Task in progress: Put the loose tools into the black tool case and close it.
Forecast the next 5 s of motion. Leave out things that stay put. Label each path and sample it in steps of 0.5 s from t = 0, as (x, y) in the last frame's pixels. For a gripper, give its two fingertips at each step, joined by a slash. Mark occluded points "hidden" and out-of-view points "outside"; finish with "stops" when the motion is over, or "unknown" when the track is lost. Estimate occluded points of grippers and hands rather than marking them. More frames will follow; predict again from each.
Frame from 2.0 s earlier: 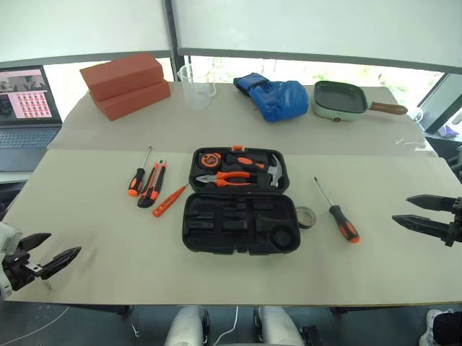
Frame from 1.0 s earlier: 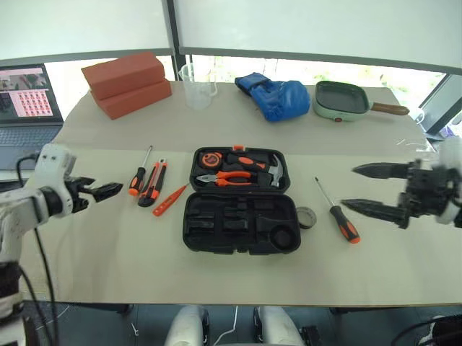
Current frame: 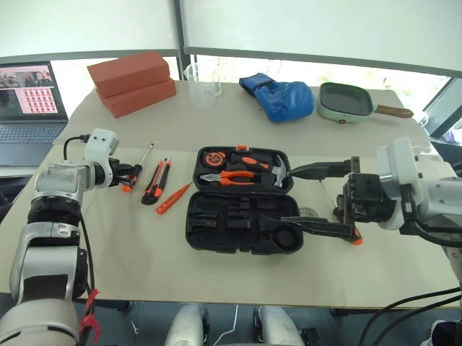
small black and orange screwdriver: (136, 171) (133, 169) (131, 169) (135, 166) (144, 157) (180, 173) (216, 189) (238, 198) stops
left gripper: (136, 168)/(142, 168) (116, 162)/(117, 164) (131, 166)/(138, 166) (128, 173)/(141, 176) (138, 165)/(143, 167) (169, 176)/(173, 180) (201, 188)/(202, 194) (220, 194)/(221, 202) (226, 192)/(226, 202) (234, 189)/(235, 195) (236, 190)/(236, 195)
right gripper: (287, 173)/(280, 218) (292, 175)/(284, 219) (292, 172)/(284, 216) (291, 171)/(281, 214) (292, 174)/(282, 216) (303, 178)/(291, 217) (314, 183)/(299, 219) (320, 185)/(304, 219) (320, 186)/(302, 220) stops

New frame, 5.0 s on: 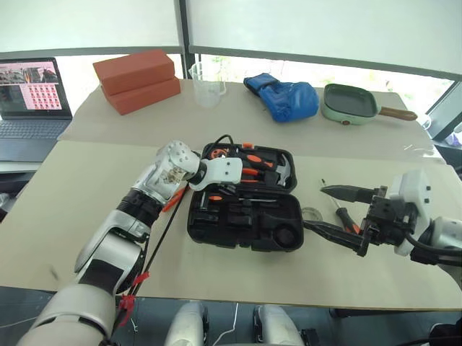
small black and orange screwdriver: (237, 198) (231, 198) (229, 197) stops
large black and orange screwdriver: (346, 217) (344, 216) (341, 215) (342, 216) (344, 214) (295, 183) (273, 198) (260, 209) stops
left gripper: (236, 190)/(236, 195) (234, 186)/(237, 197) (218, 171)/(227, 205) (219, 183)/(225, 221) (219, 175)/(227, 212) (204, 197)/(212, 234) (196, 196)/(207, 231) (191, 194)/(204, 229) (191, 193)/(204, 228) (192, 191)/(204, 227) (191, 189)/(204, 224)
right gripper: (320, 190)/(302, 221) (339, 197)/(318, 223) (444, 260)/(409, 267) (371, 226)/(345, 234) (357, 223)/(341, 224) (312, 187)/(304, 199) (287, 195)/(285, 208) (272, 200)/(276, 218) (258, 201)/(257, 211) (252, 204)/(250, 209) (253, 198)/(251, 204)

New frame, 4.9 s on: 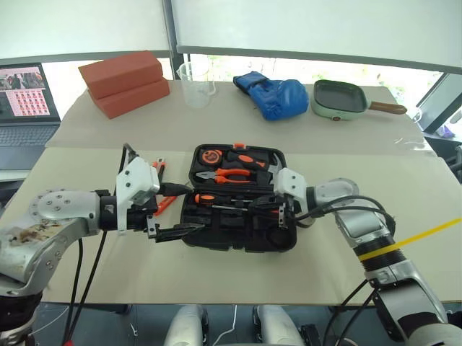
orange voltage tester pen: (169, 201) (173, 198) (173, 198) (173, 198) (174, 198) (174, 198) (175, 203) (155, 189) (204, 194) (217, 206) (219, 211)
left gripper: (193, 190)/(206, 226) (164, 195)/(183, 223) (102, 218)/(131, 231) (144, 189)/(164, 205) (167, 181)/(182, 202) (173, 189)/(186, 208) (174, 198)/(180, 205) (155, 184)/(161, 191) (198, 190)/(202, 198) (213, 201)/(216, 209) (217, 205)/(218, 215)
right gripper: (249, 204)/(248, 209) (266, 180)/(265, 196) (275, 183)/(277, 221) (274, 191)/(270, 229) (277, 197)/(267, 233) (280, 196)/(266, 231) (282, 194)/(269, 230) (289, 190)/(275, 226) (295, 203)/(283, 237) (298, 206)/(284, 240) (298, 206)/(284, 240)

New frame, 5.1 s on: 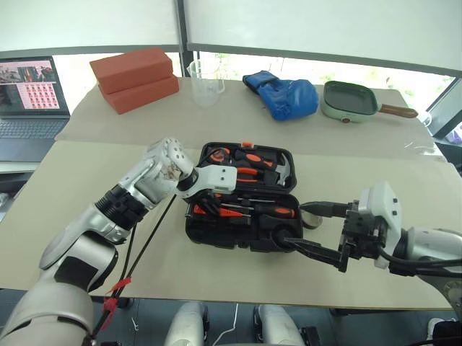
left gripper: (217, 205)/(218, 215) (216, 185)/(216, 208) (227, 192)/(227, 198) (226, 199)/(226, 203) (225, 202)/(225, 205) (224, 204)/(224, 207) (222, 206)/(222, 209) (220, 209)/(220, 212) (217, 211)/(217, 214) (209, 212)/(209, 216) (194, 207)/(196, 213)
right gripper: (298, 206)/(284, 239) (299, 209)/(284, 241) (300, 202)/(285, 233) (300, 201)/(285, 231) (299, 201)/(284, 231) (298, 201)/(284, 231) (299, 200)/(284, 229) (300, 199)/(284, 228) (300, 197)/(284, 225) (298, 198)/(283, 226) (295, 194)/(282, 224)

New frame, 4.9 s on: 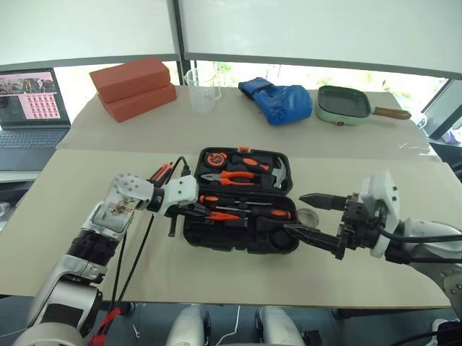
orange and black utility knife: (153, 183) (152, 182) (156, 179) (156, 178) (171, 186) (207, 214) (229, 232) stops
left gripper: (212, 211)/(212, 215) (122, 189)/(136, 207) (126, 167)/(147, 183) (143, 175)/(156, 186) (162, 188)/(169, 196) (191, 213)/(195, 223) (211, 227)/(213, 239) (221, 221)/(220, 232) (231, 215)/(226, 226) (224, 218)/(223, 224) (224, 219)/(223, 224)
right gripper: (298, 197)/(283, 226) (282, 180)/(276, 217) (273, 191)/(269, 229) (275, 194)/(267, 231) (280, 200)/(270, 236) (285, 208)/(274, 246) (288, 216)/(279, 252) (290, 217)/(279, 252) stops

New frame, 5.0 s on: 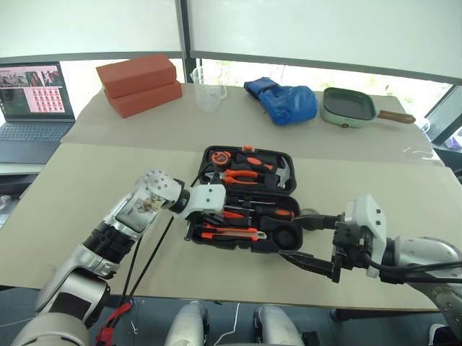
black tool case: (245, 200) (245, 200) (241, 200) (242, 201) (243, 201) (244, 201) (245, 201) (245, 201) (245, 201) (243, 205) (240, 228)
small black and orange screwdriver: (232, 200) (232, 200) (228, 200) (229, 200) (230, 200) (231, 200) (232, 200) (232, 200) (232, 200) (230, 204) (226, 226)
large black and orange screwdriver: (261, 211) (261, 211) (256, 211) (258, 211) (260, 212) (261, 212) (262, 212) (262, 212) (262, 212) (260, 216) (258, 240)
orange voltage tester pen: (220, 214) (220, 214) (216, 215) (217, 215) (218, 215) (219, 215) (220, 215) (220, 215) (220, 215) (217, 220) (211, 244)
orange and black utility knife: (229, 234) (229, 234) (225, 234) (226, 234) (227, 235) (228, 235) (229, 235) (230, 235) (229, 235) (226, 240) (221, 268)
roll of black tape: (311, 219) (311, 219) (306, 218) (312, 217) (315, 215) (302, 225) (289, 234) (286, 238) (285, 238) (284, 244) (282, 273)
left gripper: (224, 219)/(223, 224) (227, 216)/(227, 221) (212, 202)/(214, 236) (208, 193)/(213, 231) (208, 185)/(215, 223) (210, 188)/(216, 227) (211, 191)/(216, 231) (186, 189)/(192, 214) (170, 196)/(174, 203) (188, 207)/(187, 212) (179, 231)/(179, 235)
right gripper: (291, 220)/(278, 252) (310, 223)/(295, 253) (359, 214)/(349, 246) (341, 215)/(333, 238) (311, 218)/(305, 224) (300, 226)/(295, 237) (289, 234)/(285, 250) (305, 212)/(299, 227) (313, 203)/(309, 209) (300, 216)/(300, 220) (301, 249)/(301, 254)

